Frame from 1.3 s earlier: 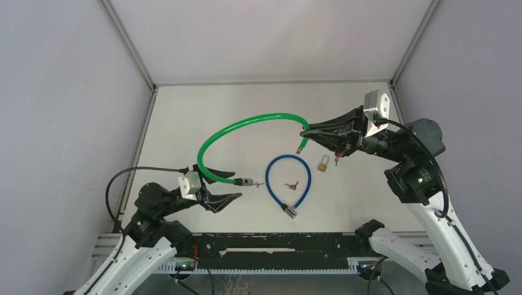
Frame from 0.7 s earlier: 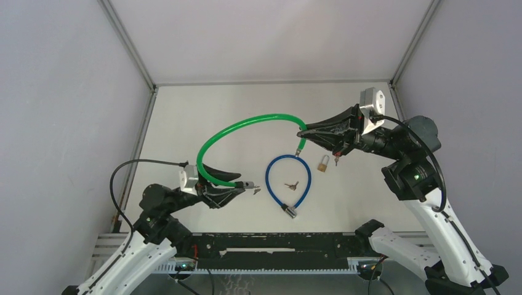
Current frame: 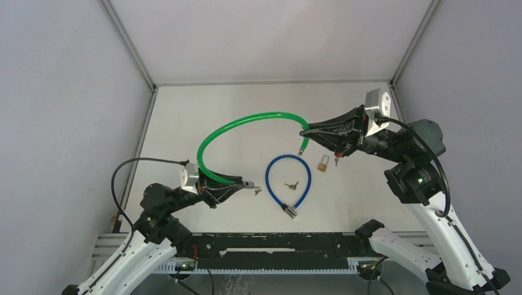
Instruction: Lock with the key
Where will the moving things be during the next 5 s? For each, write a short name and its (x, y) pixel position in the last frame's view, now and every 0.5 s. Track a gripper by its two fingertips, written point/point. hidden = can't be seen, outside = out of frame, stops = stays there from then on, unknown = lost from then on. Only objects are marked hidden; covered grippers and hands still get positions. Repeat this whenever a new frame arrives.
green cable lock: (251, 149) (234, 146) (217, 143) (201, 141) (201, 143) (196, 140) (193, 135) (189, 136) (189, 138) (190, 140) (185, 140)
silver keys on ring: (258, 191) (257, 186) (257, 182) (256, 178) (256, 176) (254, 174) (250, 170) (246, 171) (242, 172) stops
robot's left gripper: (243, 179)/(244, 183) (237, 168)/(237, 173) (234, 166)/(235, 171) (234, 166)/(234, 170) (234, 165)/(234, 169) (233, 163)/(234, 168) (228, 156)/(228, 160) (222, 157)/(223, 162) (216, 158)/(217, 163) stops
robot's right gripper: (302, 127)/(302, 127) (257, 145)/(257, 145) (250, 139)/(250, 139) (246, 142)/(246, 142) (247, 145)/(247, 145) (237, 146)/(237, 146) (239, 142)/(239, 142) (231, 142)/(231, 142) (230, 154)/(231, 150) (231, 170)/(238, 139) (229, 146)/(230, 142)

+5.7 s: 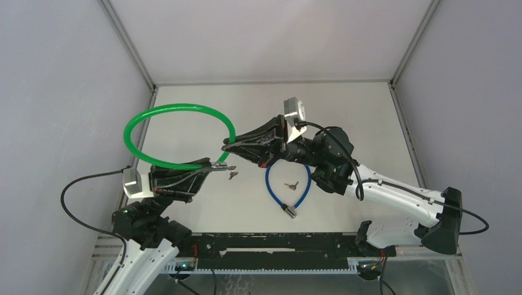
green cable lock: (179, 137) (173, 144) (169, 148) (167, 156) (163, 169) (165, 167) (161, 160) (160, 155) (162, 153) (168, 148) (164, 149)
robot's right gripper: (222, 145)/(222, 145) (238, 171)/(241, 147) (233, 174)/(233, 161) (229, 171)/(229, 169) (232, 170)/(232, 170) (239, 168)/(241, 157) (238, 168)/(244, 147) (232, 161)/(237, 153) (230, 166)/(233, 160) (229, 168)/(229, 168) (230, 170)/(230, 170)

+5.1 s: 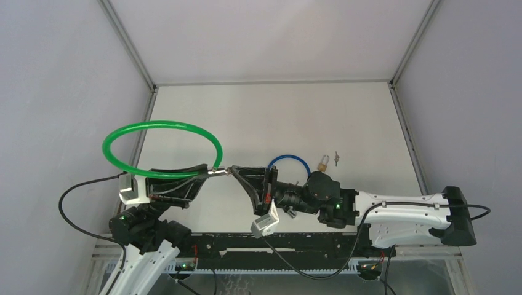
green cable lock: (163, 150) (164, 152) (164, 152) (164, 151) (165, 147) (164, 147) (161, 151) (159, 155) (158, 156) (159, 152) (155, 141)
robot's right gripper: (230, 171)/(230, 171) (234, 189)/(234, 162) (247, 167)/(253, 131) (210, 160)/(212, 146) (207, 153)/(207, 153) (208, 163)/(209, 152) (244, 165)/(245, 139) (232, 173)/(231, 163) (231, 176)/(229, 168) (226, 172)/(226, 172) (223, 168)/(223, 168)

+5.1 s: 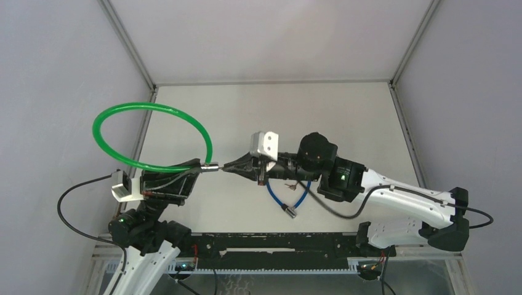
green cable lock: (153, 138) (154, 144) (159, 147) (162, 146) (163, 143) (168, 147) (172, 152) (175, 149) (184, 132) (202, 131) (220, 139)
silver keys on ring: (224, 167) (224, 165) (228, 165) (229, 165) (228, 163) (230, 163) (232, 164) (243, 168) (246, 182) (243, 191) (237, 188)
robot's left gripper: (198, 159)/(199, 164) (197, 156)/(198, 160) (203, 155)/(204, 158) (204, 155)/(205, 159) (204, 155)/(205, 159) (202, 154)/(203, 157) (204, 156)/(206, 160) (204, 164)/(207, 168) (210, 154)/(211, 156) (216, 161)/(218, 161) (215, 161)/(217, 161)
robot's right gripper: (223, 168)/(223, 168) (221, 166)/(221, 166) (232, 179)/(239, 143) (228, 173)/(229, 153) (224, 165)/(225, 161) (221, 165)/(221, 165) (228, 163)/(228, 163) (267, 156)/(267, 156) (245, 182)/(245, 182) (232, 178)/(241, 179) (238, 146)/(252, 141)

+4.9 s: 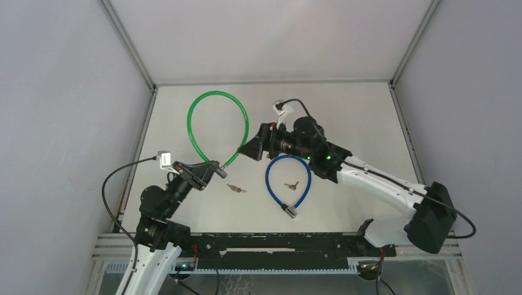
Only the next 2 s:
green cable lock: (218, 133) (236, 193) (229, 198) stops
robot's left gripper: (215, 161)/(217, 161) (216, 160)/(216, 160) (212, 159)/(212, 159) (168, 150)/(195, 156) (159, 165)/(184, 169)
robot's right gripper: (238, 150)/(252, 146) (239, 153)/(254, 145) (241, 169)/(257, 155) (260, 171)/(280, 161) (353, 140)/(374, 151)

